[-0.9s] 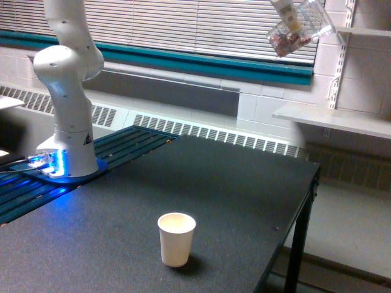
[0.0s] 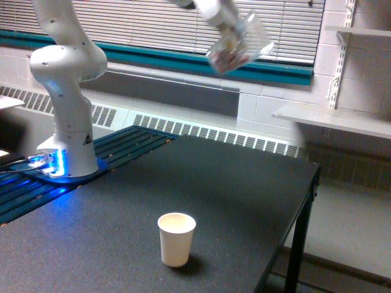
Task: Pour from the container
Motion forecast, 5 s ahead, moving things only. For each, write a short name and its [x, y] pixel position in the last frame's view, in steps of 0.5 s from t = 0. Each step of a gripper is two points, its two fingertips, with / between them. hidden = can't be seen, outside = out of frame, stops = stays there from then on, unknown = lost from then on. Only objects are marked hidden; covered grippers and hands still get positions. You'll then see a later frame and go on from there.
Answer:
clear plastic container: [240, 43] [208, 87] [176, 130] [160, 165] [155, 183] [153, 188] [152, 189] stops
red and white candies: [227, 60] [193, 98] [159, 137] [142, 169] [139, 187] [139, 191] [139, 191] [139, 192] [140, 193] [142, 193] [145, 196]
gripper: [234, 55]/[235, 56] [194, 102]/[196, 102] [169, 132]/[172, 132] [155, 169]/[157, 169] [153, 182]/[155, 182] [150, 190]/[152, 189] [149, 189]/[151, 188] [148, 188]/[150, 188] [147, 186]/[149, 186] [146, 183]/[147, 183] [148, 185]/[150, 185]

